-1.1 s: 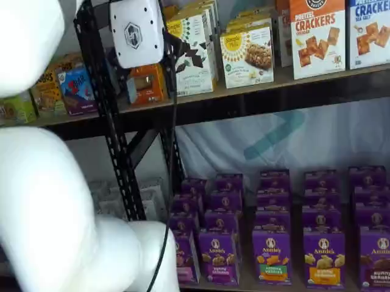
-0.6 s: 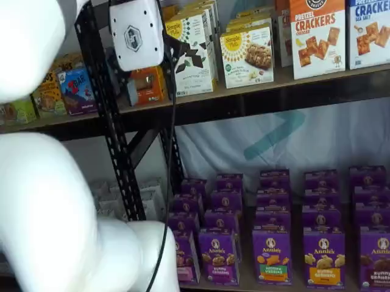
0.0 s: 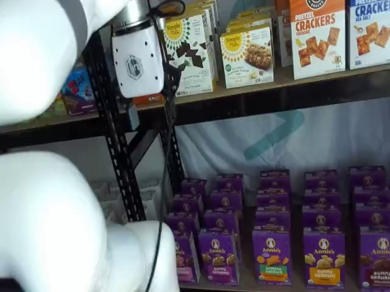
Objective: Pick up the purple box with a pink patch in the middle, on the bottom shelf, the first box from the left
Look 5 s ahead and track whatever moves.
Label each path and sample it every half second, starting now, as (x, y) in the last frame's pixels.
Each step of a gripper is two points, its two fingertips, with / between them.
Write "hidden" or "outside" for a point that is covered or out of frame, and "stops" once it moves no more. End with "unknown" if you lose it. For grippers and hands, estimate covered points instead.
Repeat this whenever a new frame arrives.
gripper: (136, 124)/(170, 121) (141, 149)/(173, 147) (146, 175)/(177, 175) (155, 200)/(184, 201) (163, 223)/(190, 224) (170, 238)/(196, 239) (173, 247)/(198, 248) (169, 249)/(192, 250) (168, 249)/(190, 250) (168, 244)/(189, 245) (169, 241)/(190, 242)

